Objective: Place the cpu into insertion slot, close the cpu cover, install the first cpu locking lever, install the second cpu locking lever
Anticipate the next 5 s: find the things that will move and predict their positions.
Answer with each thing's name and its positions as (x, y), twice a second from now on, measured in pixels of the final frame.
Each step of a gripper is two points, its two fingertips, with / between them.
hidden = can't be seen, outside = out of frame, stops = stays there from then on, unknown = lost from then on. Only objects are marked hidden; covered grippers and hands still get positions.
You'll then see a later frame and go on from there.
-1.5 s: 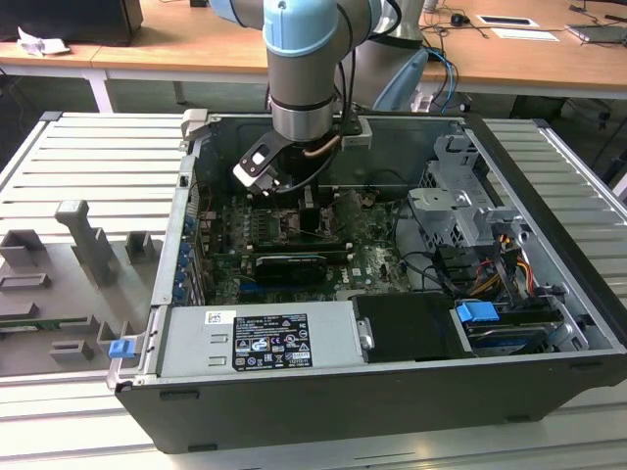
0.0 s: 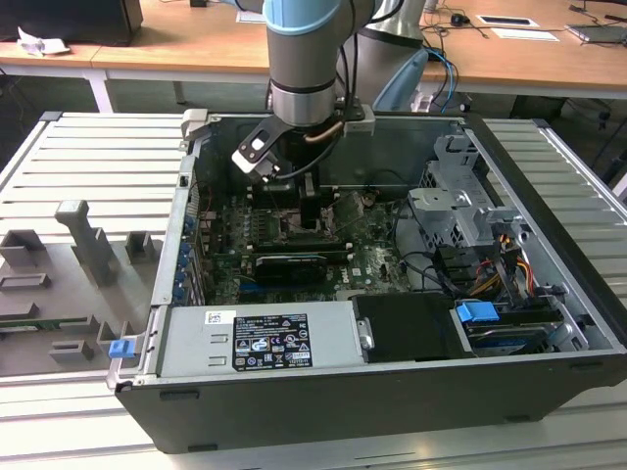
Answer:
gripper: (309, 231)/(305, 207) (308, 226)/(306, 210) (307, 219)/(307, 215) (307, 216)/(307, 215) (307, 215)/(307, 215) (308, 214)/(308, 214) (315, 214)/(314, 214) (321, 214)/(321, 214) (322, 211)/(322, 210) (327, 209)/(327, 209) (327, 205)/(327, 205)

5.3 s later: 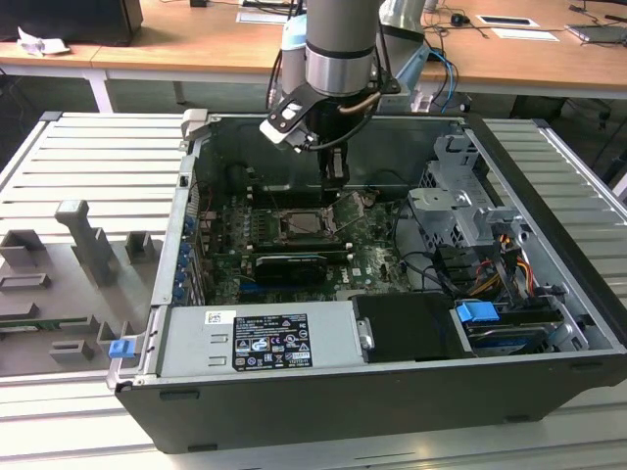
gripper: (327, 202)/(327, 202) (332, 202)/(332, 201) (334, 199)/(334, 198) (340, 199)/(340, 199) (344, 199)/(344, 199) (347, 199)/(347, 199) (351, 199)/(351, 199) (354, 199)/(354, 199) stops

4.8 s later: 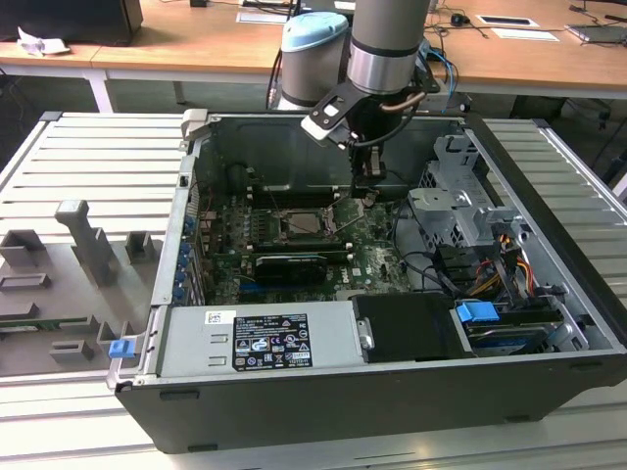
metal CPU socket cover: (345, 212) (345, 212) (345, 212) (345, 212) (345, 212) (345, 212) (343, 211) (341, 210) (339, 210) (334, 208) (329, 208)
gripper: (358, 200)/(358, 199) (360, 200)/(360, 200) (365, 200)/(364, 200) (369, 201)/(369, 200) (374, 204)/(373, 203) (373, 207)/(373, 207) (368, 207)/(367, 207) (365, 207)/(364, 207) (361, 208)/(361, 207) (355, 208)/(354, 207) (347, 208)/(347, 208)

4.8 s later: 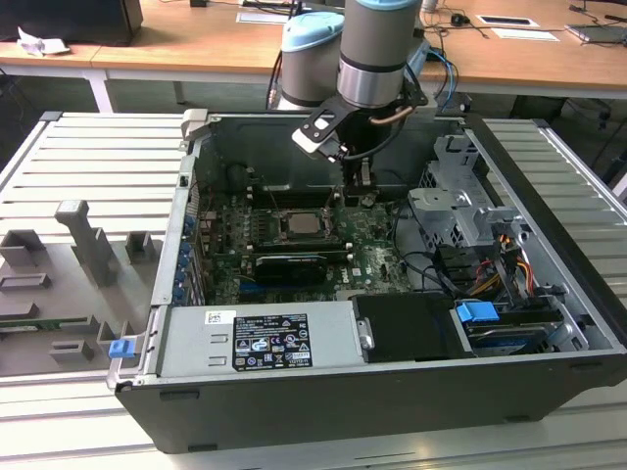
metal CPU socket cover: (331, 208) (325, 208) (316, 214) (305, 224) stops
gripper: (350, 208)/(350, 207) (341, 208)/(341, 208) (331, 208)/(331, 208) (322, 212)/(322, 212) (315, 217)/(314, 216) (309, 217)/(309, 217) (306, 217)/(306, 217) (304, 216)/(304, 216) (305, 215)/(305, 215) (305, 214)/(305, 214) (305, 208)/(305, 208)

